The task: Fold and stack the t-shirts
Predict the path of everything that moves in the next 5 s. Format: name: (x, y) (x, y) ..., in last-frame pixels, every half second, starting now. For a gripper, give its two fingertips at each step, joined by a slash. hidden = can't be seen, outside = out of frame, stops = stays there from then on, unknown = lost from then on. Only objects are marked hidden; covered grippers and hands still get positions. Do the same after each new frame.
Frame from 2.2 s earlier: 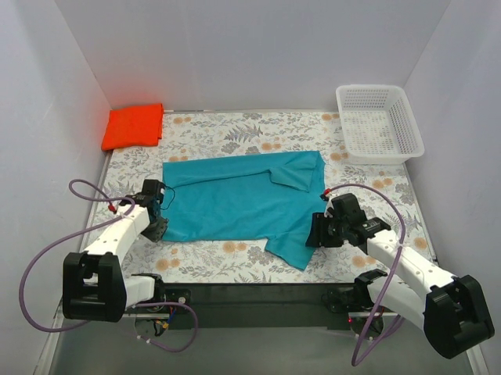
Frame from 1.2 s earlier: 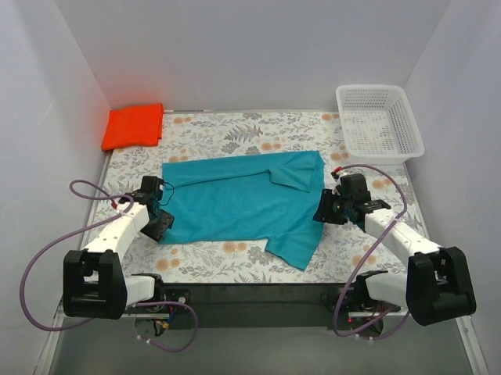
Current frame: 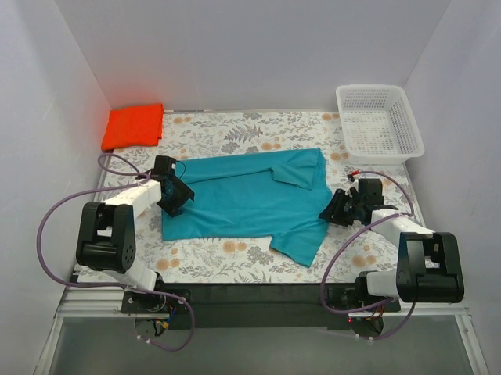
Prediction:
teal t-shirt: (253, 200) (257, 198) (258, 198) (256, 199) (254, 201) (253, 201) (252, 199) (250, 192) (249, 186) stops
robot's left gripper: (182, 212)/(192, 200) (178, 215)/(192, 199) (165, 242)/(175, 230) (167, 239)/(171, 233) (165, 238)/(167, 237) (165, 238)/(166, 237) (164, 238)/(166, 236) (163, 217)/(164, 216) (160, 205)/(162, 203) (162, 199)/(164, 198) (164, 190)/(165, 189)
robot's right gripper: (320, 215)/(326, 218) (329, 214)/(338, 217) (328, 221)/(340, 225) (327, 224)/(340, 227) (324, 227)/(335, 231) (319, 227)/(326, 230) (323, 233)/(323, 233) (324, 210)/(324, 210) (323, 195)/(323, 195) (322, 187)/(322, 187) (322, 189)/(322, 189)

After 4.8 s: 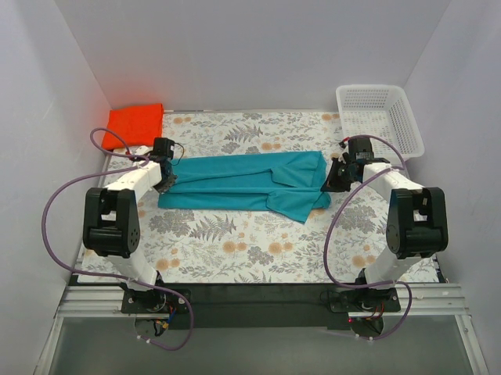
robot's left gripper: (163, 190)/(165, 189) (159, 195)/(169, 186) (157, 204)/(171, 189) (170, 206)/(176, 199) (169, 208)/(175, 202) (165, 212)/(171, 206) stops
robot's right gripper: (322, 189)/(322, 189) (319, 186)/(325, 188) (323, 194)/(331, 196) (324, 198)/(330, 198) (325, 204)/(325, 204) (333, 193)/(333, 193) (329, 198)/(335, 198) (337, 201)/(344, 206) (338, 197)/(343, 203) (335, 195)/(338, 199) (339, 195)/(339, 195)

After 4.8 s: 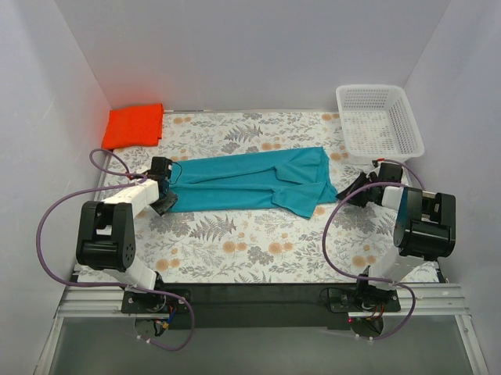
robot's left gripper: (163, 212)/(168, 207) (161, 213)/(169, 205) (155, 210)/(169, 196) (161, 221)/(181, 207) (160, 218)/(181, 205) (161, 218)/(180, 205) (161, 218)/(180, 205) (161, 218)/(180, 205) (159, 214)/(173, 201) (166, 210)/(171, 205) (158, 214)/(171, 199)
robot's right gripper: (339, 196)/(339, 196) (342, 193)/(344, 195) (318, 187)/(325, 187) (296, 217)/(304, 213) (299, 211)/(299, 211) (296, 175)/(296, 175) (301, 158)/(301, 158) (293, 155)/(301, 148) (324, 174)/(332, 173) (333, 193)/(335, 194) (334, 194)/(337, 195)

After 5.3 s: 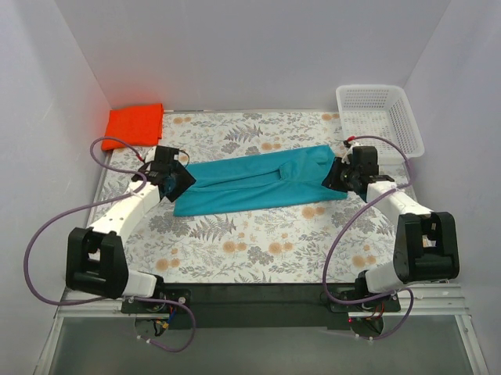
teal t-shirt: (259, 180) (258, 180) (249, 183) (237, 195) (239, 195) (247, 190) (255, 192) (257, 194) (259, 189) (264, 180) (265, 179)
robot's left gripper: (181, 193)/(191, 184) (185, 198)/(189, 194) (176, 208)/(179, 202) (185, 236)/(197, 222) (186, 205)/(199, 197) (200, 214)/(212, 206) (220, 233)/(237, 221) (198, 229)/(219, 217) (195, 235)/(216, 224) (198, 237)/(219, 226) (205, 241)/(226, 231)
robot's right gripper: (323, 183)/(328, 184) (318, 190)/(322, 191) (314, 179)/(318, 180) (301, 157)/(305, 158) (286, 172)/(289, 173) (287, 161)/(290, 162) (292, 145)/(296, 146) (283, 172)/(289, 172) (274, 178)/(277, 177) (286, 161)/(291, 160) (290, 206)/(303, 205)

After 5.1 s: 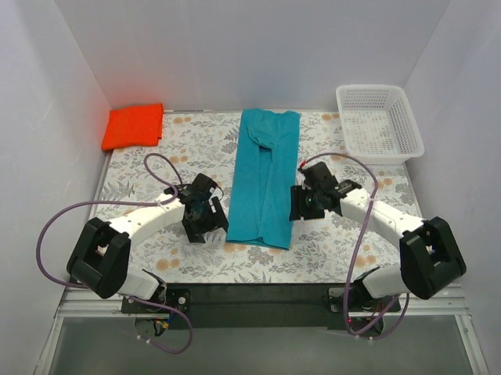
teal t-shirt: (265, 179) (265, 179) (265, 179) (264, 180) (262, 182) (260, 184) (258, 187) (258, 188) (260, 181) (260, 170) (260, 164)
robot's left gripper: (205, 241)/(226, 231) (213, 238)/(231, 229) (216, 238)/(232, 231) (218, 238)/(231, 234) (220, 239)/(222, 239) (215, 248)/(221, 246) (213, 247)/(229, 242) (217, 252)/(223, 250) (218, 250)/(220, 250) (225, 187)/(227, 186) (232, 166)/(233, 166)
robot's right gripper: (290, 219)/(303, 218) (285, 241)/(299, 241) (281, 241)/(296, 242) (280, 242)/(293, 242) (289, 244)/(289, 244) (284, 248)/(290, 248) (280, 252)/(287, 252) (283, 256)/(283, 256) (287, 255)/(287, 255) (287, 188)/(287, 188) (292, 170)/(292, 170)

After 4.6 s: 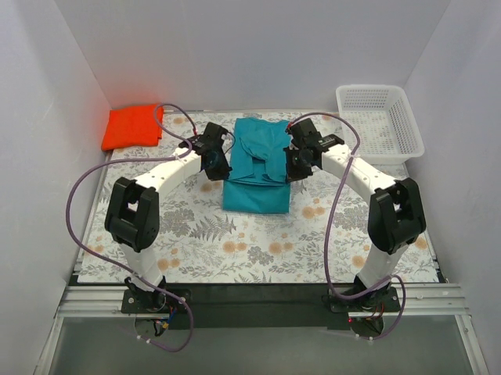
teal t-shirt: (259, 166) (261, 163) (261, 162) (261, 162) (260, 163) (254, 174) (247, 184) (245, 184) (244, 184) (244, 183) (243, 177)
robot's left gripper: (226, 178)/(227, 177) (232, 164)/(233, 163) (231, 165)/(233, 164) (219, 167)/(236, 160) (238, 185)/(241, 184) (236, 197)/(238, 196) (225, 216)/(233, 213) (226, 201)/(229, 200) (198, 227)/(212, 218) (219, 192)/(222, 190) (214, 181)/(218, 178)
robot's right gripper: (287, 180)/(287, 180) (292, 169)/(292, 169) (291, 167)/(291, 167) (283, 165)/(289, 165) (270, 172)/(274, 171) (269, 164)/(272, 163) (267, 161)/(270, 161) (263, 172)/(266, 172) (264, 175)/(267, 175) (263, 176)/(265, 177) (270, 171)/(271, 172)

